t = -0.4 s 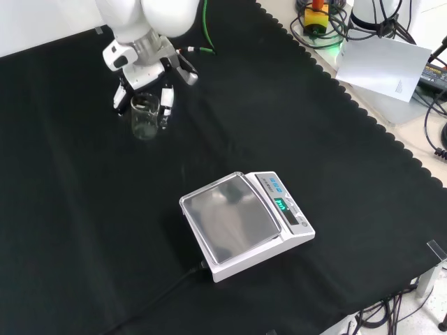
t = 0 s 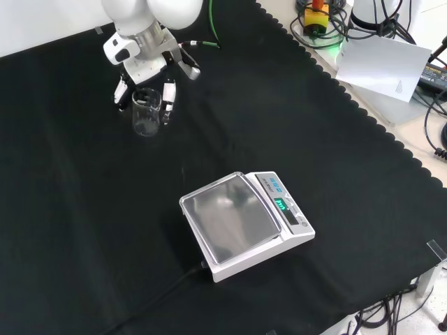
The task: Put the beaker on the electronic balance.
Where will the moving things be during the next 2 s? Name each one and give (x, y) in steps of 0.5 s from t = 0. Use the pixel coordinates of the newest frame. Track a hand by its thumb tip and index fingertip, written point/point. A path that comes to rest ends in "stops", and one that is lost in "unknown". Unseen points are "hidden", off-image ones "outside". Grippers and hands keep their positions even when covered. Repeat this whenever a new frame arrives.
clear glass beaker: (147, 112) (157, 126) (189, 155) (215, 179) (223, 191)
white robot hand: (166, 121)/(123, 108) (180, 133)/(133, 125) (216, 159)/(169, 162) (239, 180)/(196, 190) (247, 188)/(203, 206)

